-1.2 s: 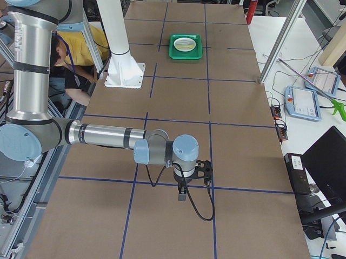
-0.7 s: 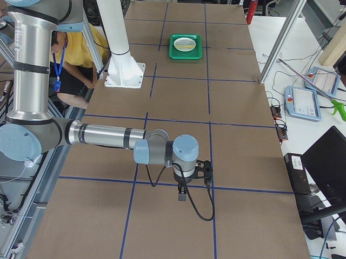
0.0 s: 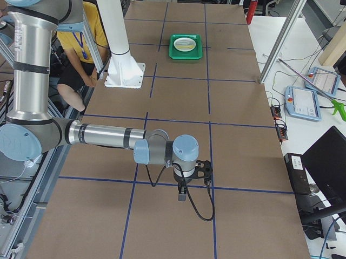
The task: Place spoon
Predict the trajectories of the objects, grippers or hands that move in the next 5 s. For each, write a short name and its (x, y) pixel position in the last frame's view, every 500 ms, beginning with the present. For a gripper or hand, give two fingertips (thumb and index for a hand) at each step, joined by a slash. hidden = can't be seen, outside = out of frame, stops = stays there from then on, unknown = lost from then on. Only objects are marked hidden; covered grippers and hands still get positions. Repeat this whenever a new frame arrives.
right gripper: outside outside outside (191, 34)/(191, 32) (189, 43)/(189, 41) (187, 45)/(187, 44) (186, 48)/(186, 46) stops
hand on the left: (94, 84)/(93, 87) (92, 84)/(91, 87) (90, 84)/(89, 88) (88, 84)/(87, 88) outside outside outside (96, 69)/(95, 73) (97, 72)/(96, 76) (97, 74)/(96, 78) (98, 75)/(97, 80)
hand on the right: (91, 81)/(94, 85) (91, 82)/(93, 86) (91, 83)/(93, 86) (89, 58)/(90, 59) (88, 17)/(86, 15) (93, 32)/(93, 32) (99, 47)/(99, 50) (102, 56)/(103, 59) outside outside outside

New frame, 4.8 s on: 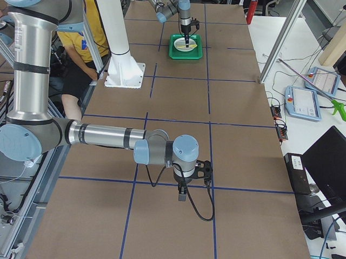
yellow plastic spoon: (188, 46) (188, 50) (188, 53) stops
right gripper: (187, 47)/(187, 46) (187, 51)/(187, 50) (187, 54)/(187, 53) (187, 56)/(187, 54) (187, 54)/(187, 53) (191, 39)/(191, 38) (195, 21)/(195, 19) (198, 11)/(198, 9) outside outside outside
hand on the left: (98, 75)/(97, 80) outside outside outside outside outside outside (86, 72)/(83, 75) (92, 69)/(89, 73) stops

